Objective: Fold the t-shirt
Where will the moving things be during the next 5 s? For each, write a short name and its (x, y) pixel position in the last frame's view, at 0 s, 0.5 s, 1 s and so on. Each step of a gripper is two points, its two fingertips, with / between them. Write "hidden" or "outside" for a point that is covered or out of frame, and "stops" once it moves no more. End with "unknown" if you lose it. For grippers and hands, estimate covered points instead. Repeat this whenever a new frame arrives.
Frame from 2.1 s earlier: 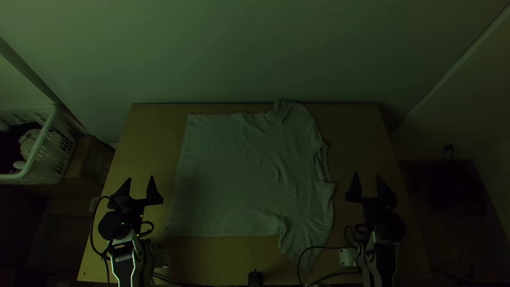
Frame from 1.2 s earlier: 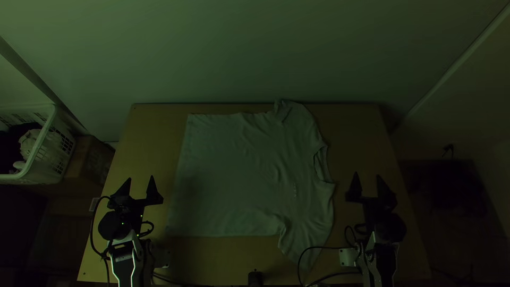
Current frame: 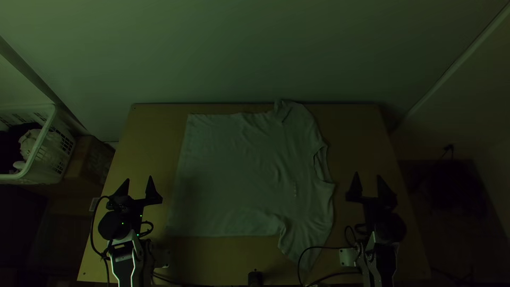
robot's left gripper: (129, 179)/(154, 177) (120, 172)/(147, 169) (106, 137)/(135, 134) (124, 101)/(151, 101) (148, 92)/(171, 91) (163, 101)/(183, 99) (174, 112)/(193, 112) (176, 113)/(194, 113) (178, 114)/(196, 115) stops
robot's right gripper: (355, 171)/(378, 175) (366, 164)/(391, 167) (375, 131)/(403, 135) (371, 93)/(397, 97) (350, 83)/(372, 88) (336, 86)/(357, 91) (330, 95)/(350, 101) (330, 94)/(349, 100) (327, 92)/(346, 98) (318, 102)/(336, 108) (305, 108)/(322, 112)

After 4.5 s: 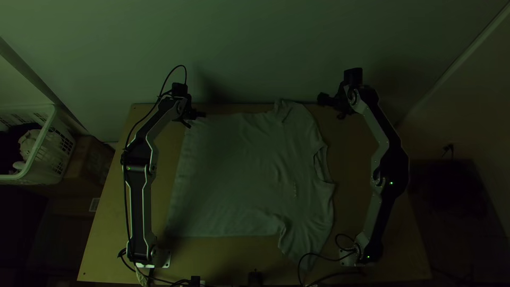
light grey t-shirt: (255, 177) (255, 177) (255, 177) (255, 177) (255, 178) (255, 179) (255, 180) (255, 183) (255, 188) stops
robot's left gripper: (182, 114)/(200, 116) (181, 114)/(199, 117) (179, 116)/(197, 119) (179, 117)/(197, 119) (175, 116)/(193, 118) (172, 111)/(191, 111) (169, 115)/(188, 114) (168, 125)/(187, 124) (168, 136)/(188, 135) (168, 147)/(188, 146) (168, 154)/(188, 154)
robot's right gripper: (318, 102)/(336, 108) (305, 108)/(322, 112) (300, 112)/(317, 116) (300, 111)/(317, 115) (307, 109)/(324, 114) (309, 106)/(327, 110) (311, 115)/(330, 118) (313, 124)/(332, 127) (314, 137)/(334, 139) (315, 148)/(335, 150) (317, 159)/(337, 161)

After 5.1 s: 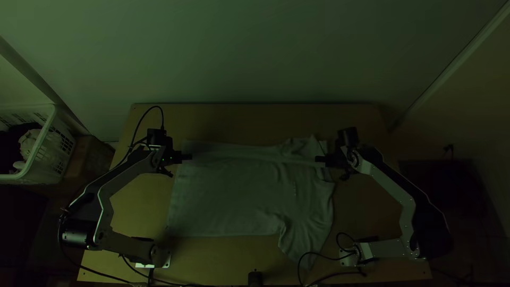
robot's left gripper: (168, 156)/(188, 156) (167, 155)/(187, 155) (159, 177)/(181, 181) (153, 205)/(174, 212) (152, 215)/(171, 226) (153, 219)/(170, 233) (154, 223)/(170, 238) (159, 222)/(173, 238) (159, 221)/(174, 237) stops
robot's right gripper: (318, 160)/(338, 161) (328, 159)/(350, 162) (334, 176)/(357, 180) (326, 191)/(350, 196) (322, 199)/(345, 205) (321, 203)/(345, 209) (321, 207)/(343, 212) (319, 219)/(342, 223) (313, 234)/(336, 236) (310, 240)/(333, 240) (308, 241)/(330, 240)

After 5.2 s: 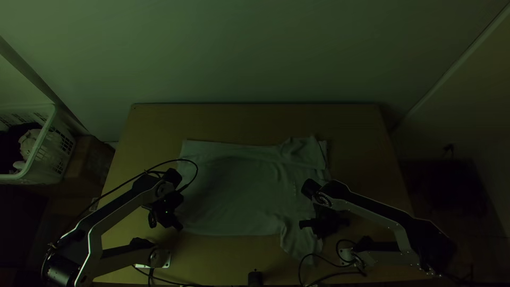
light grey t-shirt: (255, 191) (255, 187) (255, 176) (254, 169) (254, 166) stops
robot's left gripper: (159, 218)/(175, 232) (156, 206)/(173, 218) (156, 184)/(174, 194) (159, 165)/(178, 174) (163, 154)/(181, 162) (167, 146)/(185, 153) (170, 142)/(188, 146) (171, 145)/(186, 144) (170, 153)/(183, 149) (180, 156)/(193, 153) (197, 155)/(211, 154)
robot's right gripper: (307, 237)/(330, 235) (314, 216)/(338, 218) (317, 200)/(341, 203) (317, 177)/(340, 181) (315, 161)/(336, 165) (311, 153)/(332, 157) (314, 147)/(335, 151) (325, 133)/(347, 139) (343, 103)/(366, 111) (345, 103)/(368, 111) (347, 106)/(370, 115)

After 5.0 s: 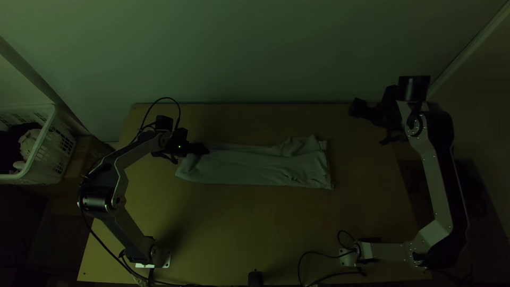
light grey t-shirt: (255, 163) (252, 163) (215, 163) (208, 163) (216, 162) (230, 161) (236, 160) stops
robot's left gripper: (197, 155)/(211, 154) (188, 157)/(203, 155) (148, 159)/(166, 156) (132, 149)/(154, 149) (169, 142)/(190, 147) (202, 141)/(223, 147) (227, 140)/(246, 146) (245, 141)/(264, 147) (241, 124)/(261, 128) (193, 106)/(215, 106) (135, 110)/(159, 106)
robot's right gripper: (347, 106)/(370, 115) (344, 115)/(367, 123) (345, 119)/(368, 126) (348, 121)/(372, 127) (349, 127)/(373, 133) (350, 136)/(374, 142) (352, 141)/(376, 148) (352, 143)/(375, 149) (351, 139)/(374, 144) (358, 119)/(384, 123) (379, 111)/(408, 114)

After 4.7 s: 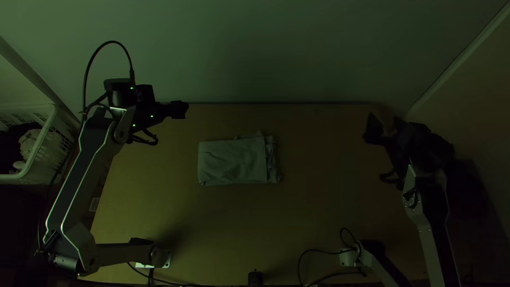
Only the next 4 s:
robot's left gripper: (169, 106)/(191, 104) (121, 116)/(147, 111) (92, 144)/(122, 138) (108, 168)/(136, 163) (122, 174)/(148, 170) (128, 176)/(152, 173) stops
robot's right gripper: (368, 111)/(395, 115) (381, 119)/(412, 122) (387, 146)/(420, 145) (370, 165)/(399, 164) (355, 166)/(381, 166) (349, 172)/(372, 173) stops

